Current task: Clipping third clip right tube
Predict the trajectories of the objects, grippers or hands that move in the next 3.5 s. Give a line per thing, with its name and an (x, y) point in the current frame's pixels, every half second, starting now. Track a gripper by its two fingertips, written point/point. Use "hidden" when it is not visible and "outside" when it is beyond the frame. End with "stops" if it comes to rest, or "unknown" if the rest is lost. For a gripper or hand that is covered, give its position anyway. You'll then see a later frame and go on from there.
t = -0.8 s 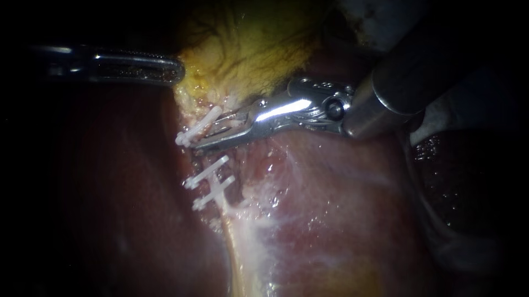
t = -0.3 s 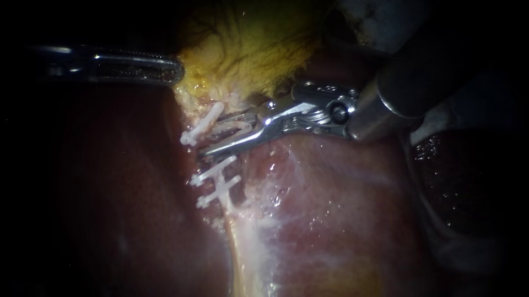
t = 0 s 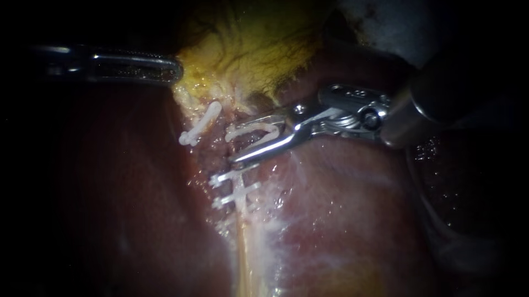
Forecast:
white surgical clip: (254, 139) (274, 139) (259, 139) (246, 132) (234, 121) (231, 134) (223, 129) (215, 124)
right gripper: (228, 130)/(232, 165) (246, 127)/(255, 164) (233, 130)/(238, 164) (215, 126)/(223, 153) (203, 114)/(208, 140) (198, 130)/(203, 154) (190, 127)/(192, 144) (183, 124)/(181, 134)

